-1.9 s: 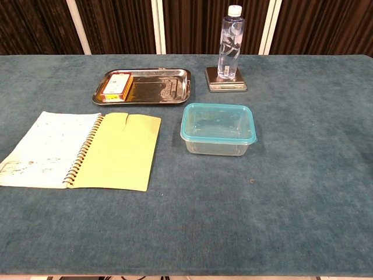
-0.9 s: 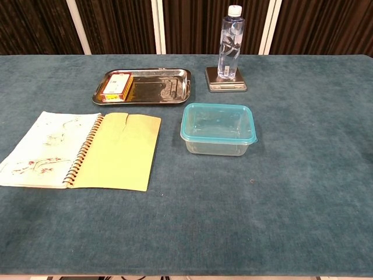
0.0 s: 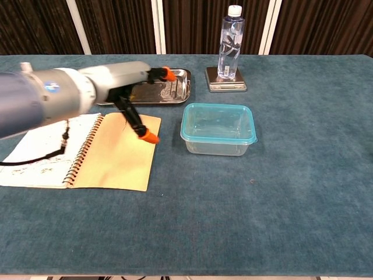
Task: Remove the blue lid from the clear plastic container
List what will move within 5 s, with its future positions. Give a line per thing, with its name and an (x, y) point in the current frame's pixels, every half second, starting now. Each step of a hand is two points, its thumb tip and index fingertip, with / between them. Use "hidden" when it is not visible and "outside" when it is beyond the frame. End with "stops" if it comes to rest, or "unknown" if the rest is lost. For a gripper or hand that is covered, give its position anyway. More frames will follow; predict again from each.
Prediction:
blue plastic lid: (219, 123) (219, 123) (219, 123) (225, 124) (229, 122) (218, 128) (217, 139) (222, 151) (234, 161) (236, 161) (239, 161)
clear plastic container: (218, 131) (218, 131) (218, 131) (224, 131) (228, 129) (216, 135) (216, 146) (221, 158) (233, 167) (235, 167) (238, 167)
left robot hand: (158, 141)/(175, 80) (189, 144)/(200, 87) (206, 151)/(214, 97) (224, 152)/(230, 98) (225, 151)/(242, 98) (208, 157)/(237, 105) (207, 169)/(238, 115) (211, 181)/(243, 127) (223, 190)/(255, 136) (227, 191)/(257, 135) (230, 191)/(258, 135)
right robot hand: outside outside outside outside outside outside outside (343, 196)/(320, 113) (308, 197)/(292, 116) (288, 204)/(277, 123) (276, 199)/(271, 119)

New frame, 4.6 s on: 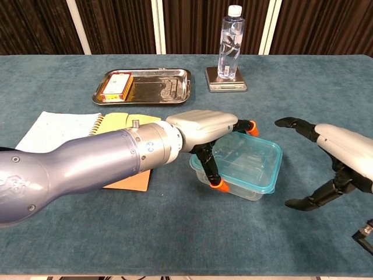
blue plastic lid: (237, 161) (240, 161) (240, 161) (239, 158) (239, 157) (240, 155) (240, 152) (237, 150) (240, 151) (243, 149) (240, 145)
left robot hand: (228, 191)/(257, 135) (231, 191)/(258, 135) (231, 191)/(259, 135) (230, 190)/(257, 134) (230, 190)/(257, 135) (233, 188)/(258, 133) (236, 186)/(260, 130) (235, 184)/(258, 130) (239, 191)/(263, 136) (241, 191)/(265, 136) (236, 186)/(262, 129)
right robot hand: (286, 203)/(276, 123) (273, 198)/(269, 119) (267, 194)/(269, 117) (265, 188)/(271, 112) (264, 181)/(273, 105) (265, 180)/(274, 101) (267, 179)/(275, 98) (265, 173)/(278, 93) (267, 163)/(284, 86) (271, 160)/(283, 98) (271, 162)/(275, 117)

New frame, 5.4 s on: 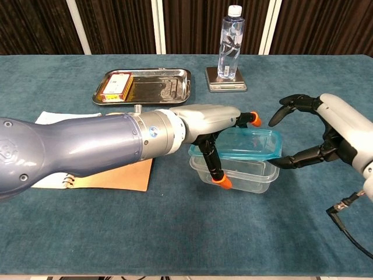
blue plastic lid: (236, 144) (236, 140) (240, 135) (243, 130) (249, 115) (260, 93) (292, 90) (304, 109) (309, 128) stops
clear plastic container: (235, 162) (234, 160) (234, 164) (233, 166) (231, 170) (230, 176) stops
left robot hand: (230, 187)/(259, 125) (229, 185)/(259, 123) (221, 185)/(256, 125) (213, 179)/(250, 119) (213, 155)/(247, 92) (217, 121)/(248, 53) (181, 97)/(212, 27) (125, 90)/(159, 16) (61, 86)/(98, 11) (0, 85)/(31, 13) outside
right robot hand: (268, 160)/(270, 125) (274, 149)/(270, 129) (279, 141)/(273, 131) (279, 138)/(277, 127) (287, 121)/(283, 114) (300, 95)/(291, 99) (331, 87)/(322, 91) (344, 101)/(341, 81) (351, 116)/(353, 72) outside outside

